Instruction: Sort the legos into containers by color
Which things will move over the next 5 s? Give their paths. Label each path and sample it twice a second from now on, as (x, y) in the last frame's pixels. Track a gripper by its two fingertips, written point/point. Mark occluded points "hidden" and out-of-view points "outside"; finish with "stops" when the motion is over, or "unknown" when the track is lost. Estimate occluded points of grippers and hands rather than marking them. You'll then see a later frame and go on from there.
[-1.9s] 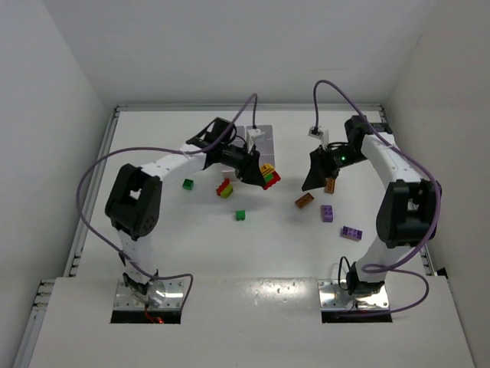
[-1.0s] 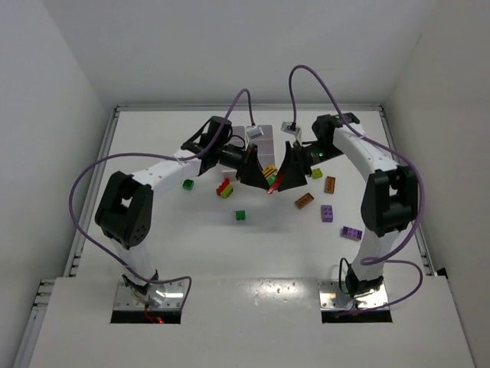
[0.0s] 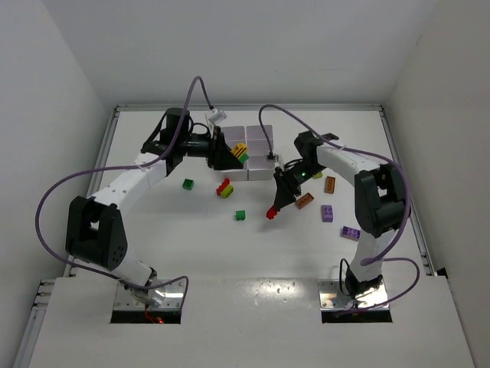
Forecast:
yellow lego brick: (238, 149) (228, 166) (224, 174) (228, 176) (230, 171) (229, 166) (228, 166) (227, 166) (227, 165) (221, 163) (214, 166)
small green lego brick: (243, 157) (231, 173) (228, 182) (232, 183) (233, 179) (232, 175) (231, 173) (230, 173) (233, 176) (240, 185) (249, 196)
red rectangular lego brick: (273, 211) (266, 202) (266, 197) stops
robot's left gripper: (241, 161)/(243, 165) (224, 175)/(227, 180) (226, 185)/(228, 190) (232, 185)/(232, 190) (232, 183)/(232, 188) (231, 177)/(232, 182) (230, 175)/(231, 180) (230, 173)/(231, 182) (229, 168)/(231, 177) (230, 168)/(231, 172) (214, 162)/(217, 167)
robot's right gripper: (274, 209)/(274, 205) (261, 199)/(266, 191) (249, 184)/(251, 174) (238, 177)/(237, 168) (237, 178)/(234, 169) (232, 185)/(229, 175) (228, 176)/(227, 172) (230, 177)/(229, 172) (232, 180)/(231, 175) (232, 181)/(232, 176) (251, 203)/(251, 198)

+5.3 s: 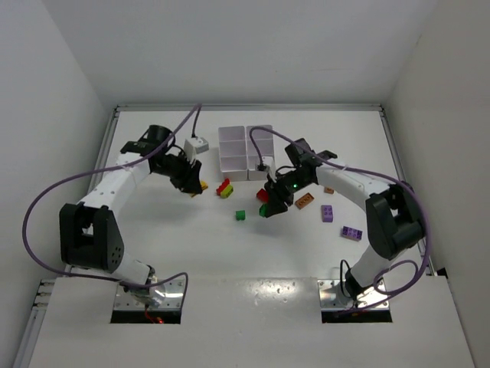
yellow lego brick: (198, 188) (191, 210) (177, 213) (171, 211) (174, 222) (191, 231) (215, 241) (237, 251) stops
small green lego brick: (264, 210) (257, 218) (246, 220) (238, 220) (235, 222) stops
small green lego brick: (240, 215) (240, 215) (240, 215) hidden hidden (238, 204) stops
robot's left gripper: (199, 186)/(203, 191) (188, 215)/(192, 221) (179, 213)/(184, 219) (167, 202)/(173, 207) (173, 221)/(175, 228) (195, 227)/(193, 236) (236, 246)/(233, 254) (241, 244)/(236, 258) (227, 165)/(235, 189) (191, 157)/(213, 173) (186, 158)/(209, 172)
robot's right gripper: (265, 215)/(267, 209) (267, 221)/(269, 215) (251, 228)/(251, 221) (241, 223)/(242, 217) (238, 224)/(239, 215) (250, 173)/(260, 162) (268, 165)/(280, 158) (262, 173)/(271, 164) (236, 193)/(245, 183) (223, 189)/(238, 175) (226, 195)/(239, 181)

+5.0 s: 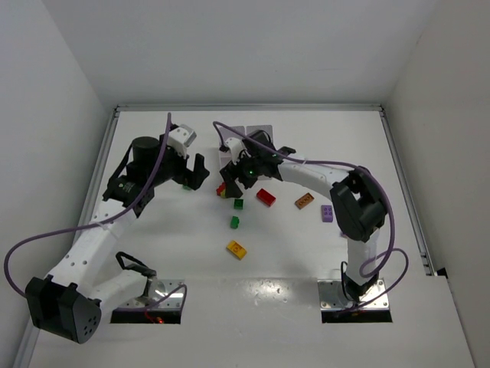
small green lego brick: (238, 204) (238, 204) (238, 204) (238, 204) (242, 208) (248, 215) stops
red rounded lego piece: (223, 186) (223, 186) (223, 186) (222, 186) (231, 196) (223, 179) (216, 180) (210, 176) (203, 173) stops
robot's left gripper: (186, 158)/(209, 171) (185, 155)/(208, 169) (187, 156)/(209, 169) (186, 158)/(208, 171) (182, 163)/(202, 174) (197, 179)/(211, 183) (207, 178)/(217, 180) (214, 182)/(218, 183) (203, 177)/(206, 178) (199, 178)/(203, 180) (199, 178)/(203, 179)
robot's right gripper: (227, 195)/(239, 181) (225, 198)/(239, 183) (220, 203)/(235, 188) (223, 194)/(232, 185) (232, 202)/(239, 193) (224, 186)/(230, 174) (217, 191)/(222, 178) (215, 189)/(220, 176) (237, 200)/(242, 188) (261, 216)/(265, 204) (265, 227)/(267, 216)

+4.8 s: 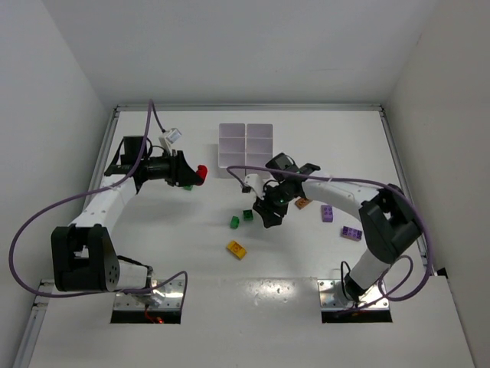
red rectangular lego brick: hidden hidden (266, 197) (266, 197) (266, 197) (266, 197) (266, 197) (268, 194) (273, 177) (275, 167) (271, 161)
red rounded lego piece: (201, 175) (201, 175) (199, 175) (199, 172) (199, 172) (198, 171) (199, 168) (207, 159) (228, 134) hidden hidden
robot's left gripper: (199, 178)/(203, 180) (199, 178)/(203, 180) (197, 178)/(202, 179) (197, 175)/(202, 176) (196, 175)/(201, 177) (196, 175)/(201, 177) (196, 172)/(201, 174) (204, 162)/(210, 164) (225, 130)/(231, 134) (224, 124)/(230, 130) (222, 126)/(233, 139)
robot's right gripper: (266, 225)/(268, 214) (253, 221)/(254, 210) (263, 188)/(269, 180) (285, 174)/(294, 168) (285, 181)/(302, 168) (262, 195)/(271, 181) (262, 200)/(273, 188) (267, 198)/(271, 194) (270, 175)/(274, 169) stops

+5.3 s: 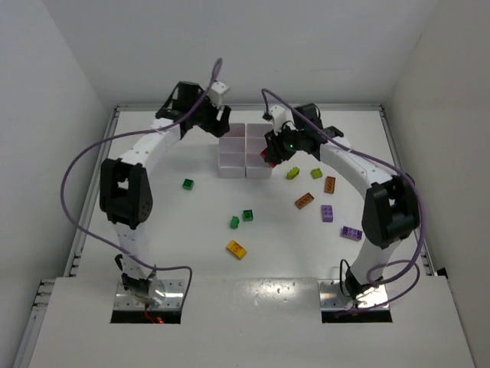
red rectangular lego brick: (269, 157) (248, 135) (232, 129) (228, 124) (230, 125) hidden hidden hidden hidden hidden hidden
robot's left gripper: (215, 118)/(229, 129) (168, 109)/(187, 115) (164, 119)/(183, 124) (167, 123)/(185, 128) (168, 124)/(186, 128) (169, 128)/(187, 134) (172, 169)/(188, 176) (186, 184)/(202, 190) (182, 178)/(195, 183) (185, 185)/(193, 188) (181, 180)/(189, 182)
robot's right gripper: (265, 159)/(270, 154) (234, 126)/(239, 122) (227, 131)/(232, 128) (224, 124)/(230, 121) (227, 124)/(233, 120) (221, 130)/(236, 121) (234, 126)/(247, 113) (264, 187)/(274, 174) (266, 186)/(276, 171) (263, 198)/(270, 182) (259, 218)/(255, 198)

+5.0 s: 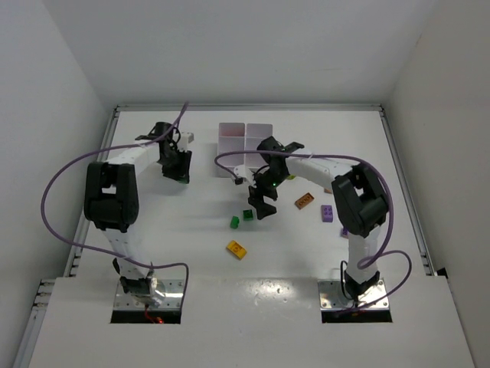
small green lego brick: (183, 179) (172, 174) hidden hidden hidden hidden hidden hidden hidden hidden hidden
robot's left gripper: (181, 180)/(189, 182) (170, 176)/(178, 177) (170, 175)/(177, 175) (170, 167)/(178, 167) (169, 164)/(177, 165) (182, 150)/(190, 151) (231, 137)/(237, 140) (230, 141)/(243, 145) (204, 103)/(220, 109) (142, 135)/(160, 134) (142, 143)/(159, 141)
robot's right gripper: (259, 218)/(255, 198) (253, 227)/(247, 210) (246, 216)/(245, 210) (226, 136)/(231, 130) (226, 143)/(232, 138) (225, 153)/(244, 138) (285, 119)/(310, 109) (291, 137)/(316, 128) (259, 175)/(271, 159) (238, 228)/(240, 207) (233, 233)/(236, 213)

